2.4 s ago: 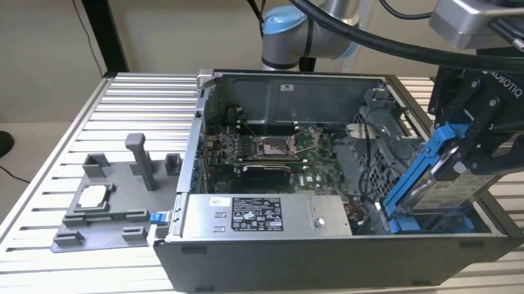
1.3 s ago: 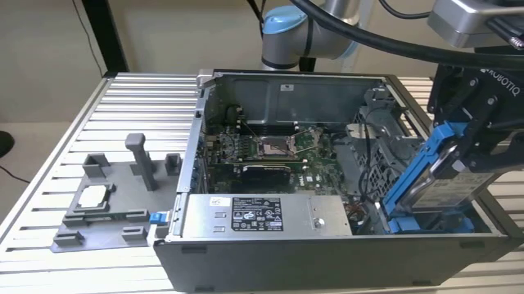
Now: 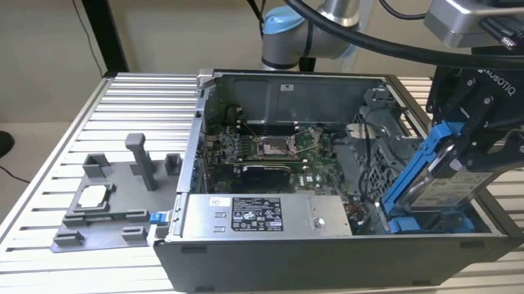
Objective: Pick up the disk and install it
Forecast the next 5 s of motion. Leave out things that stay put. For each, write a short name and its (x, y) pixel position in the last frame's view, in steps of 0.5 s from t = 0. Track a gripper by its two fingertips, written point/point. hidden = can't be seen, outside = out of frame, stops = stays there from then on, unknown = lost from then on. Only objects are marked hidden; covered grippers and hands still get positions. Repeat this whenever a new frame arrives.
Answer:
hard disk in blue caddy: (453, 171) (452, 172) (450, 174) (449, 176) (447, 178) (446, 179) (445, 180) (445, 180) (440, 185) (420, 209) (411, 220)
gripper: (435, 162)/(435, 162) (434, 164)/(434, 164) (433, 166)/(433, 166) (431, 169)/(431, 169) (429, 171)/(429, 171) (428, 174)/(428, 174) (428, 174)/(428, 174) (427, 174)/(427, 174) (427, 174)/(427, 174) (418, 141)/(451, 199) (418, 141)/(451, 199)

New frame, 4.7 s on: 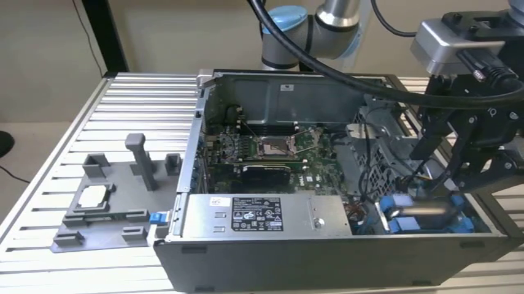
gripper: (418, 141)/(451, 199) (418, 141)/(451, 199) (418, 141)/(451, 199) (417, 141)/(451, 200) (417, 142)/(450, 200) (419, 142)/(452, 200) (422, 142)/(456, 200) (423, 144)/(457, 202) (424, 144)/(457, 202) (427, 144)/(460, 201) (430, 143)/(464, 201)

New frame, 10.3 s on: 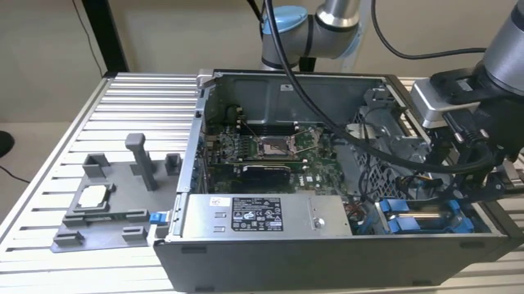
gripper: (429, 150)/(461, 204) (430, 154)/(458, 208) (430, 157)/(455, 210) (431, 156)/(457, 210) (436, 154)/(462, 208) (428, 154)/(454, 209) (428, 155)/(454, 209) (428, 155)/(454, 209) (427, 154)/(452, 207) (425, 151)/(450, 204) (433, 179)/(433, 179)

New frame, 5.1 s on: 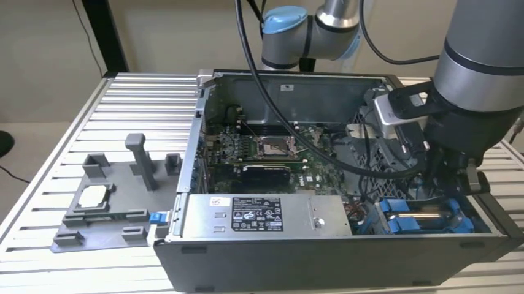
gripper: (433, 179)/(433, 179) (433, 179)/(433, 179) (434, 182)/(434, 182) (436, 186)/(436, 186) (432, 189)/(432, 189) (437, 192)/(437, 192) (444, 196)/(444, 196) (440, 194)/(440, 194) (436, 195)/(436, 195) stops

